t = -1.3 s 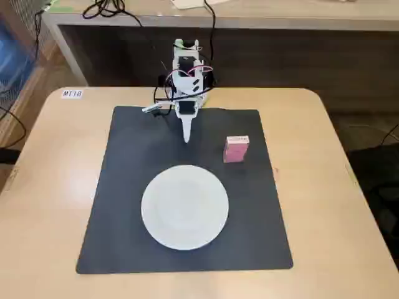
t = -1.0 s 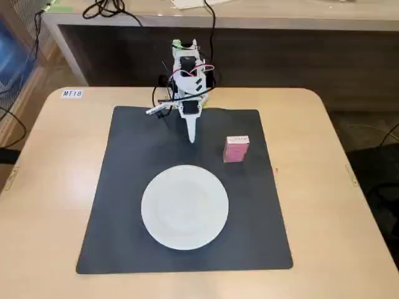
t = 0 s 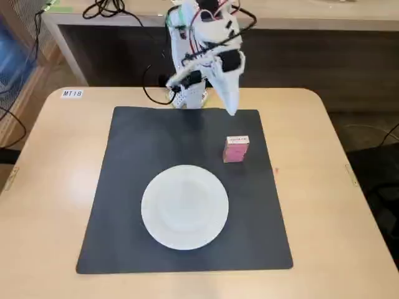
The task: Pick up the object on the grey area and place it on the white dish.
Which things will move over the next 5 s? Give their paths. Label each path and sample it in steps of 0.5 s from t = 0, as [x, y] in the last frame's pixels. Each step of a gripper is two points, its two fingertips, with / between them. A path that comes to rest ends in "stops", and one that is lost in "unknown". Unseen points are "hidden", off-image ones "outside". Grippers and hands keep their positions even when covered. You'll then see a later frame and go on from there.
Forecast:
small pink box: [236, 149] [236, 149] [236, 149] [236, 149] [236, 149] [238, 149] [223, 162] [196, 183] hidden hidden [189, 195]
white robot gripper: [233, 115]/[231, 112] [241, 126]/[238, 123] [246, 138]/[244, 132] [244, 153]/[240, 138] [242, 168]/[236, 143] [237, 163]/[235, 149] [222, 173]/[220, 163] [195, 195]/[194, 184] [195, 203]/[191, 189] [194, 211]/[189, 195] [196, 218]/[187, 194]

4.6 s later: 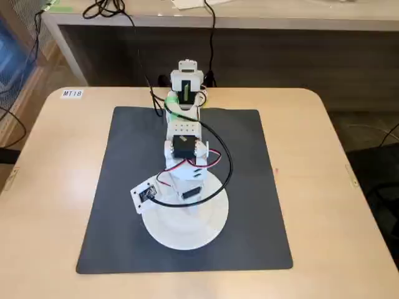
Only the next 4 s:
white robot gripper: [194, 212]/[188, 196] [196, 220]/[187, 194] [197, 216]/[186, 190] [196, 198]/[185, 178] [182, 140]/[178, 131] [178, 121]/[178, 118] [181, 133]/[181, 130] [183, 138]/[183, 135] [185, 141]/[185, 138]

